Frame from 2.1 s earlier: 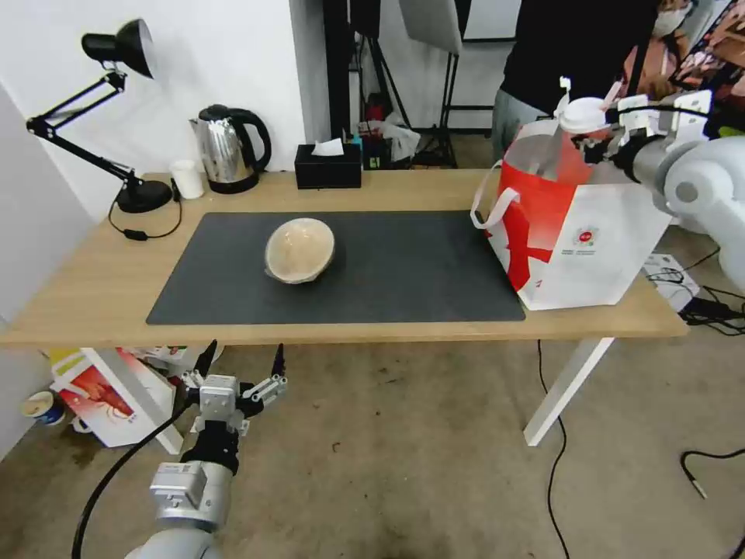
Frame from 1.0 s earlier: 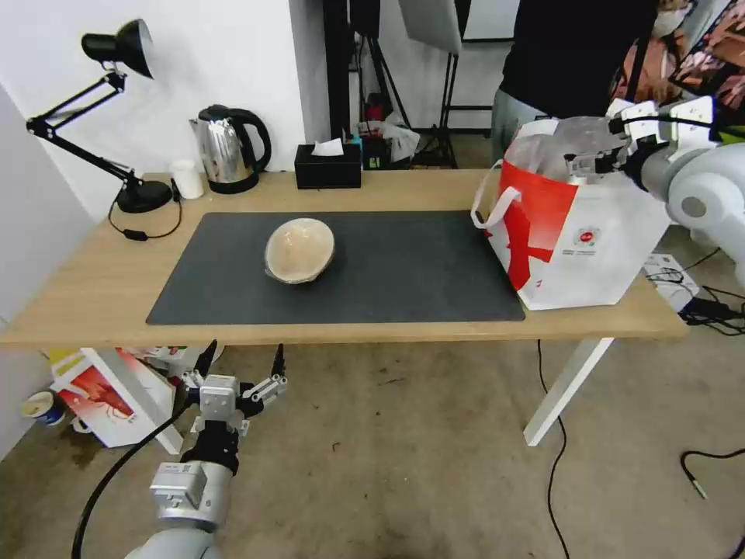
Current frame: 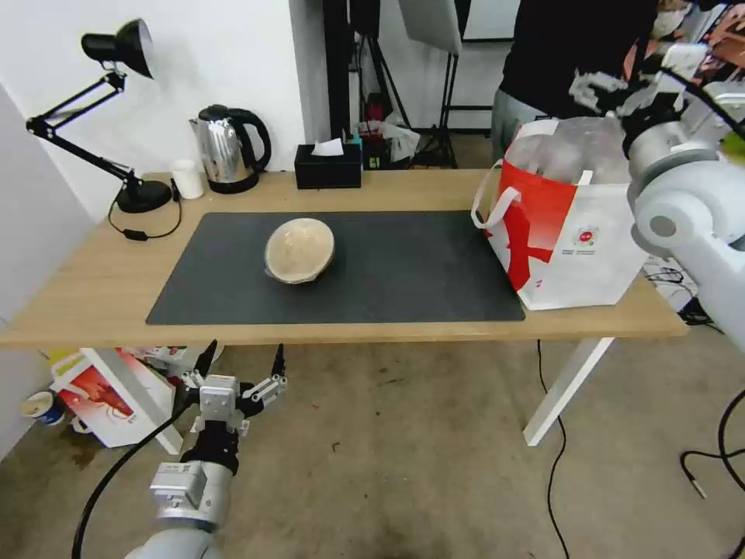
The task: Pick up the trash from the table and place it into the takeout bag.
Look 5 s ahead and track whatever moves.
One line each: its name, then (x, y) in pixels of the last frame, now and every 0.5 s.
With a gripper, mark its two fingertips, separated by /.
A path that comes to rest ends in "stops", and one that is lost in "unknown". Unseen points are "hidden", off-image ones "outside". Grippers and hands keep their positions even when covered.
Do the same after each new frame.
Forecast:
right gripper: (562, 66)/(626, 50) (524, 79)/(608, 74) (479, 143)/(558, 142) (458, 219)/(531, 215) (468, 267)/(542, 266) (471, 308)/(544, 310) (474, 327)/(545, 330) (473, 337)/(543, 340) (467, 348)/(537, 349) (464, 353)/(534, 352) (462, 357)/(532, 355)

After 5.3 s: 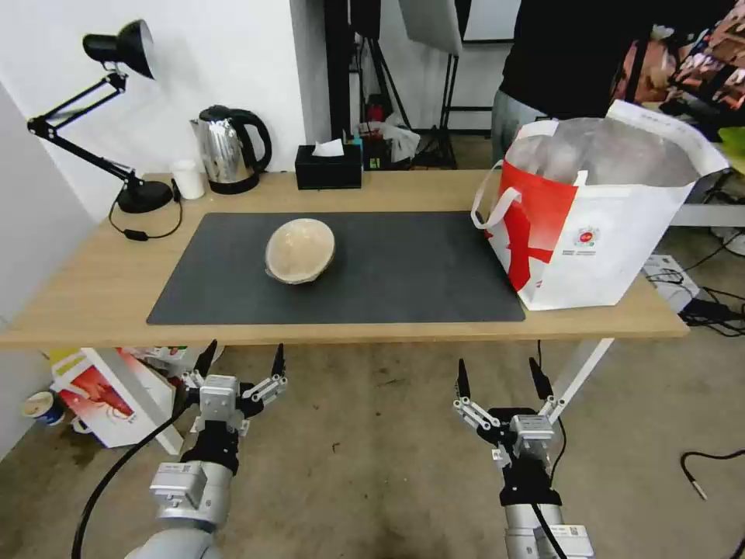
left gripper: (215, 340)/(281, 344) (215, 342)/(276, 337) (214, 343)/(272, 331) (213, 345)/(268, 325) (234, 337)/(275, 311) (246, 306)/(267, 281) (224, 266)/(234, 244) (204, 260)/(215, 240) (204, 279)/(214, 264) (218, 276)/(227, 261) (233, 269)/(242, 254)

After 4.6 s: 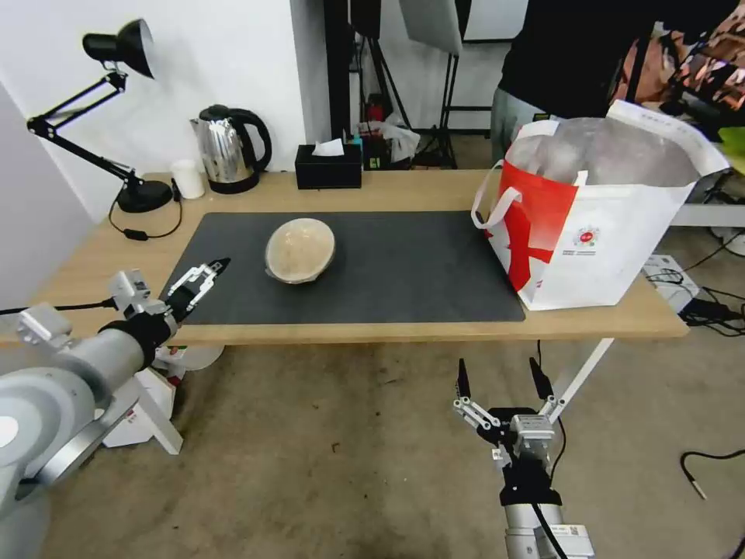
beige disposable bowl: (299, 250) (299, 250) (299, 250) (299, 250) (299, 250) (300, 250) (306, 247) (320, 243) (320, 242) (318, 221) (340, 139)
left gripper: (221, 274)/(231, 259) (236, 268)/(244, 253) (246, 262)/(254, 246) (260, 263)/(268, 245) (274, 263)/(282, 245) (286, 264)/(295, 246) (297, 264)/(305, 250) (302, 259)/(306, 255) (295, 258)/(297, 254) (290, 237)/(292, 233) (307, 159)/(310, 156)

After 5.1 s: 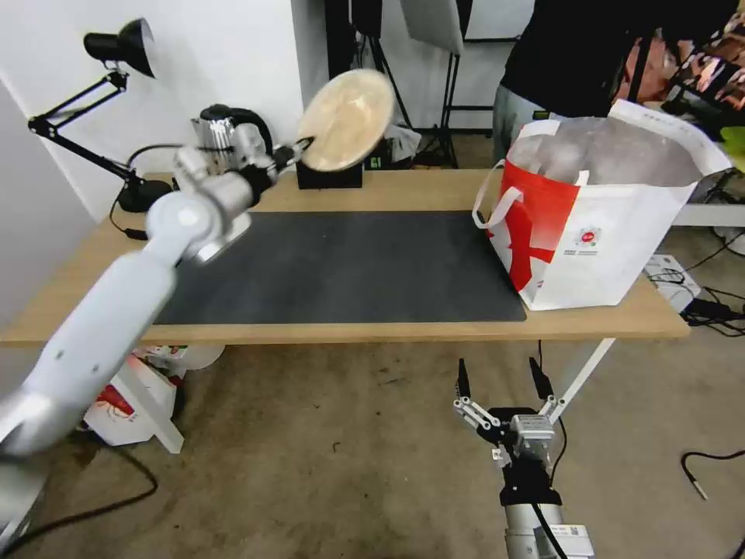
beige disposable bowl: (346, 120) (420, 78) (501, 77) (556, 91) (549, 106) (520, 113) (540, 105) (557, 110) (573, 115) (585, 121) (575, 134)
left gripper: (312, 141)/(314, 137) (381, 99)/(384, 95) (455, 92)/(458, 88) (510, 100)/(512, 97) (509, 112)/(511, 108) (483, 119)/(485, 115) (501, 111)/(503, 107) (514, 116)/(517, 112) (528, 121)/(530, 117) (538, 127)/(540, 123) (532, 137)/(534, 134)

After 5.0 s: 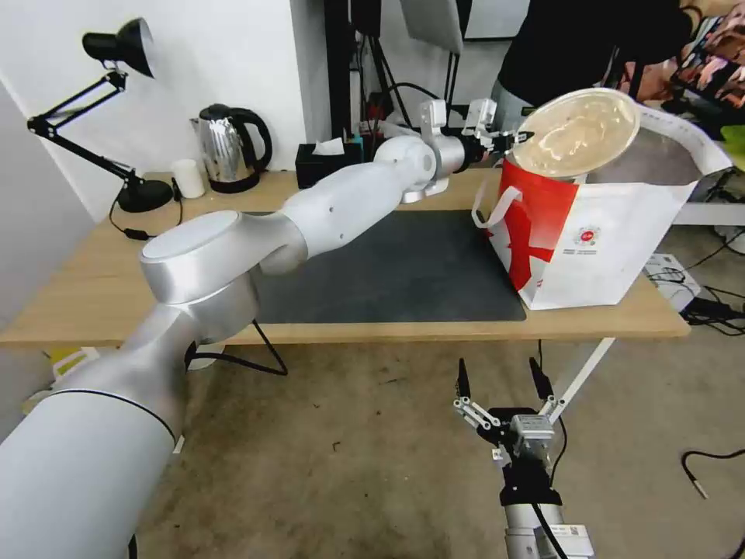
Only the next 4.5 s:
beige disposable bowl: (575, 134) (556, 184) stops
left gripper: (532, 137)/(534, 134) (535, 153)/(549, 134) (560, 128)/(576, 109) (563, 55)/(584, 39) (448, 16)/(477, 20) (232, 49)/(293, 63) (161, 153)/(233, 168) (152, 247)/(228, 252) (197, 300)/(265, 301) (227, 335)/(290, 334)

